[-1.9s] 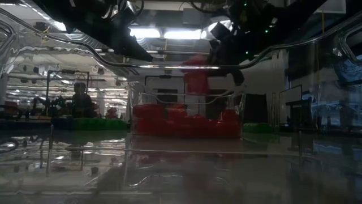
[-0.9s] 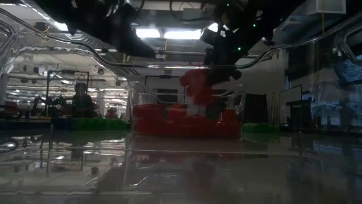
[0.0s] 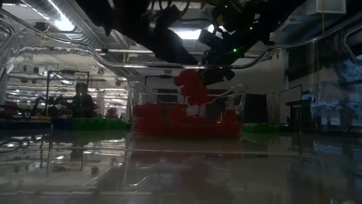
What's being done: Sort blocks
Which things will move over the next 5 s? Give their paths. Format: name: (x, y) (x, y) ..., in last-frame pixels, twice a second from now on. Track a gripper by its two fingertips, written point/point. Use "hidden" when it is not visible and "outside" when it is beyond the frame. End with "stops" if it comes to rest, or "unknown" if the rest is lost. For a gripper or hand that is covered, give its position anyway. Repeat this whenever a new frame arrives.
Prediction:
large red block: (192, 87) (190, 95) (188, 103) (187, 106) stops
empty clear plastic bin: (180, 116) (180, 116) (180, 116) (179, 116) (175, 116) (169, 116) (166, 116) (164, 116) (162, 116) (163, 116) (165, 116)
robot's left gripper: (192, 61)/(196, 65) (175, 82)/(177, 88) (158, 70)/(161, 75) (153, 68)/(156, 72) (154, 66)/(158, 70) (155, 65)/(159, 68) (154, 65)/(159, 68) (154, 65)/(159, 68) (154, 65)/(159, 68) (154, 65)/(159, 68) (153, 68)/(157, 71)
robot's right gripper: (192, 82)/(191, 76) (193, 79)/(191, 74) (214, 82)/(214, 74) (215, 114)/(209, 103) (211, 118)/(204, 106) (211, 118)/(204, 106) (205, 117)/(198, 104) (203, 117)/(197, 104) (202, 116)/(197, 103) (206, 118)/(200, 106) (215, 106)/(210, 97)

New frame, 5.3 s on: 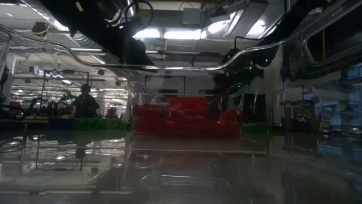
robot's left gripper: (152, 68)/(157, 71) (152, 69)/(156, 72) (151, 70)/(156, 73) (153, 61)/(157, 64) (145, 61)/(151, 65) (154, 68)/(159, 69) (170, 84)/(175, 86) (178, 100)/(182, 102) (178, 104)/(181, 106) (178, 92)/(181, 93) (173, 85)/(177, 85)
robot's right gripper: (208, 107)/(206, 101) (198, 112)/(196, 107) (199, 116)/(197, 111) (200, 113)/(198, 108) (200, 102)/(200, 97) (204, 109)/(200, 105) (215, 102)/(210, 100) (216, 103)/(213, 100) (214, 100)/(210, 96) (214, 102)/(211, 98) (202, 101)/(203, 99)

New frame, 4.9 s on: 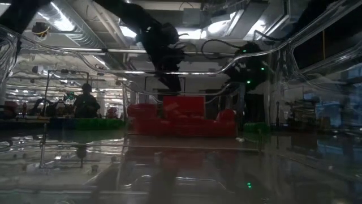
small red block: hidden hidden hidden hidden hidden hidden (204, 86) (211, 101) (215, 115) stops
robot's left gripper: (175, 89)/(179, 89) (161, 75)/(166, 75) stops
robot's right gripper: (207, 100)/(207, 97) (198, 114)/(198, 113) (196, 118)/(198, 116) (199, 121)/(199, 119) (198, 120)/(198, 119) (203, 103)/(203, 102) (208, 74)/(204, 75) (214, 84)/(209, 83) (221, 82)/(216, 76) (217, 105)/(216, 102) (210, 114)/(207, 106)

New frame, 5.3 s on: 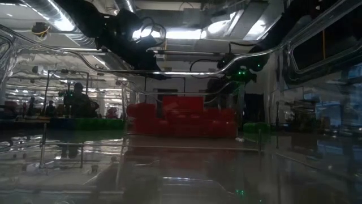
robot's right gripper: (208, 113)/(203, 102) (206, 122)/(198, 109) (205, 120)/(199, 109) (203, 118)/(197, 108) (204, 121)/(197, 111) (207, 121)/(199, 113) (203, 120)/(197, 112) (210, 110)/(204, 104) (203, 117)/(200, 111) (210, 122)/(205, 117) (225, 116)/(221, 115)

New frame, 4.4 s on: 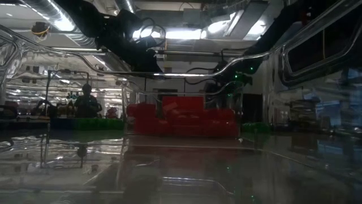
small red block: hidden hidden hidden hidden hidden hidden (209, 89) (212, 100) (214, 109) stops
robot's right gripper: (207, 120)/(203, 115) (223, 118)/(219, 115) (222, 117)/(218, 115) (227, 125)/(222, 120) (225, 126)/(223, 124) (226, 106)/(223, 104) (206, 78)/(199, 78) (213, 88)/(203, 86) (221, 85)/(209, 81) (217, 90)/(210, 87) (207, 105)/(204, 96)

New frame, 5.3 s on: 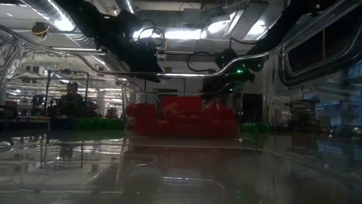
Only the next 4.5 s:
empty clear plastic bin: (167, 119) (168, 119) (168, 119) (168, 118) (170, 116) (166, 108) (171, 105) (178, 105) stops
robot's left gripper: (160, 80)/(165, 78) (160, 80)/(166, 78) (166, 79)/(172, 76) (175, 101)/(182, 100) (174, 114)/(178, 115) (173, 117)/(174, 117) (178, 119)/(178, 119) (196, 116)/(196, 116) (185, 111)/(185, 111) (188, 121)/(188, 121)
robot's right gripper: (199, 107)/(194, 97) (196, 106)/(192, 96) (216, 89)/(209, 83) (221, 91)/(214, 86) stops

